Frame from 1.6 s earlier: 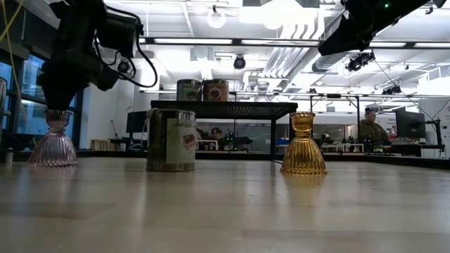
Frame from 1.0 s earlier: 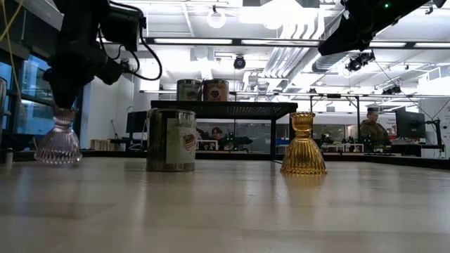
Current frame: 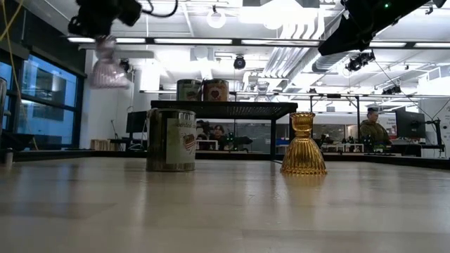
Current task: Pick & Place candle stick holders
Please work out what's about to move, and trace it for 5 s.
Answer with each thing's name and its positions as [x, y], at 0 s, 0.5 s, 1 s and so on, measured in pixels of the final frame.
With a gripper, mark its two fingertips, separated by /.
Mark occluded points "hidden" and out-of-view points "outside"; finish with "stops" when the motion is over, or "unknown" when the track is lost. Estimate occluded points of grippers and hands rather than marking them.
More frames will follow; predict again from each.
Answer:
pink glass candle holder: [108, 65] [149, 68] [189, 71] [229, 74] [222, 77] [214, 81] [211, 83] [210, 84] [211, 85] [214, 86] [217, 86]
robot's left gripper: [104, 47]/[104, 46] [160, 34]/[160, 33] [214, 42]/[215, 41] [221, 58]/[221, 58] [209, 65]/[209, 64] [205, 68]/[205, 67] [204, 70]/[205, 69] [204, 73]/[205, 72] [206, 75]/[209, 73] [214, 73]/[217, 70] [217, 72]/[219, 70]

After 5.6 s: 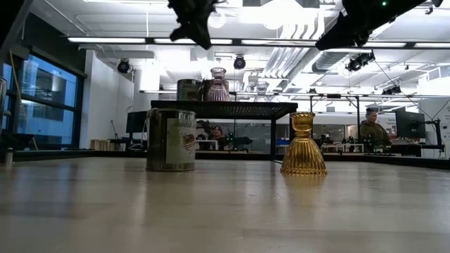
pink glass candle holder: [218, 86] [218, 86] [218, 86] [218, 86] [217, 86] [218, 87] [219, 88] [229, 88] [239, 89] [241, 91] [242, 93]
robot's left gripper: [208, 49]/[210, 47] [187, 36]/[188, 34] [166, 20]/[168, 18] [150, 23]/[151, 20] [126, 34]/[126, 30] [124, 33]/[125, 30] [124, 33]/[124, 29] stops
robot's right gripper: [315, 47]/[317, 49] [289, 50]/[291, 55] [249, 56]/[253, 60] [222, 64]/[232, 70] [206, 73]/[218, 77] [209, 76]/[219, 79] [214, 78]/[220, 80] [224, 74]/[232, 76] [233, 74]/[242, 76] [235, 82]/[243, 83] [236, 84]/[243, 86]

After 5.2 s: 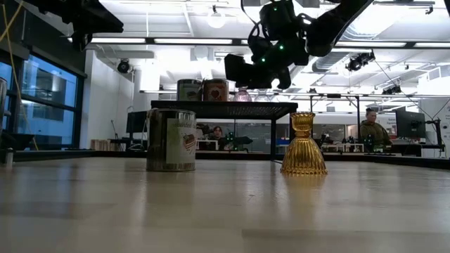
robot's right gripper: [237, 85]/[245, 87] [236, 87]/[243, 89] [237, 86]/[245, 88] [235, 86]/[243, 88] [235, 86]/[242, 88] [236, 87]/[243, 88] [235, 88]/[243, 90] [233, 89]/[244, 91] [233, 88]/[244, 90] [234, 87]/[247, 87] [235, 79]/[248, 78]

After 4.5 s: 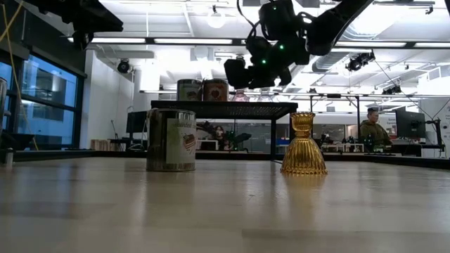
robot's left gripper: [123, 28]/[123, 25] [123, 28]/[123, 25] [123, 29]/[123, 25] [124, 29]/[123, 25] [124, 29]/[123, 25] [124, 29]/[123, 25] [123, 29]/[123, 25] [124, 30]/[124, 26] [127, 41]/[127, 37] [132, 58]/[132, 54] [77, 57]/[79, 52]
robot's right gripper: [234, 87]/[247, 87] [235, 79]/[248, 78] [235, 85]/[242, 86] [239, 105]/[239, 105] [238, 108]/[238, 108] [240, 108]/[240, 108] [237, 87]/[237, 87] [295, 50]/[295, 50] [343, 63]/[343, 63] [356, 64]/[356, 64] [349, 75]/[349, 75]

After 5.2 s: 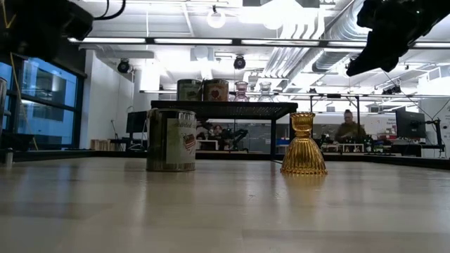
tin can with loose picture label: [1, 119] [1, 119] [1, 119] [1, 119] [1, 119] [2, 123] [5, 128] [4, 128] [13, 124] [35, 88] [90, 73]
robot's left gripper: [52, 57]/[55, 53] outside outside outside outside outside outside outside [6, 85]/[6, 85] [40, 60]/[40, 60] [109, 38]/[109, 38]

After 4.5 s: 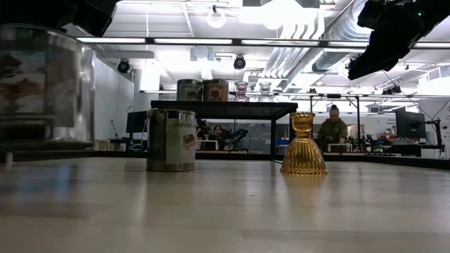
tin can with loose picture label: [35, 88] [90, 73] [144, 57] [170, 52] [175, 58] [179, 72] [186, 78] [199, 81] [210, 83] [213, 84] [217, 84]
robot's left gripper: [40, 60]/[40, 60] [109, 38]/[109, 38] [146, 34]/[146, 34] [156, 45]/[156, 45] [158, 47]/[158, 47] [173, 62]/[173, 62] [175, 67]/[175, 67] [188, 69]/[188, 69] [203, 72]/[203, 72] [206, 75]/[206, 75] [209, 78]/[209, 78]

